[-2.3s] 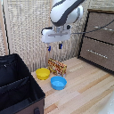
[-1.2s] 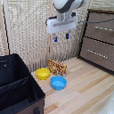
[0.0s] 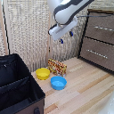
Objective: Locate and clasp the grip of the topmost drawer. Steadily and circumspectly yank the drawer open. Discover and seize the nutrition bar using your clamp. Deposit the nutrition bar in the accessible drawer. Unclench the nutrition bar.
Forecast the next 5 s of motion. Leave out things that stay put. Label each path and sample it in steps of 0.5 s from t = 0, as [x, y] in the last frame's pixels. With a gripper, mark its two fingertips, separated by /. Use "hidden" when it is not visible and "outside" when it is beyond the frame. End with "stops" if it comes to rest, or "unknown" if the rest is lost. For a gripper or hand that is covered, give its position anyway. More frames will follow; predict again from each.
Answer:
brown fabric drawer with braided handle: [103, 28] [103, 28] [103, 28] [103, 28] [103, 28] [103, 28] [103, 28] [103, 28] [103, 28] [102, 28] [101, 29]
gripper: [71, 36]/[63, 42] [71, 31]/[63, 38] [73, 31]/[67, 39] [75, 28]/[70, 37] [83, 23]/[78, 34] [94, 24]/[88, 35] [99, 28]/[94, 38] [108, 24]/[103, 34] [110, 26]/[106, 36] [109, 28]/[107, 33] [108, 29]/[107, 30]

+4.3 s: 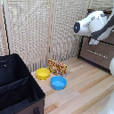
brown fabric drawer with braided handle: [103, 28] [101, 29] [100, 30] [98, 31] [96, 31] stops
gripper: [109, 28]/[106, 35] [109, 28]/[109, 30] [103, 30]/[103, 32] [94, 33]/[93, 35] [91, 35]/[90, 36] [90, 30]/[87, 39] [81, 31]/[80, 41] [81, 30]/[78, 40] [83, 31]/[79, 42] [81, 35]/[75, 45] [76, 38]/[68, 46]

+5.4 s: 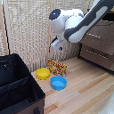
yellow and red nutrition bar box: [57, 68] [57, 68] [57, 68] [57, 68] [57, 68] [57, 68] [58, 60] [60, 49] [63, 36] [67, 21] [75, 10]
gripper: [70, 42]/[63, 49] [64, 48]/[57, 53] [61, 55]/[54, 59] [61, 60]/[55, 64] [61, 67]/[57, 69] [60, 67]/[58, 69] [61, 59]/[59, 60] [62, 47]/[60, 49] [65, 34]/[62, 36] [68, 20]/[66, 22] [75, 6]/[72, 8]

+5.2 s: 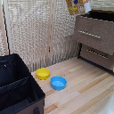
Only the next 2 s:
yellow and red nutrition bar box: [78, 5] [89, 0] [101, 0] [110, 0] [108, 3]
gripper: [80, 1]/[76, 3] outside outside outside outside

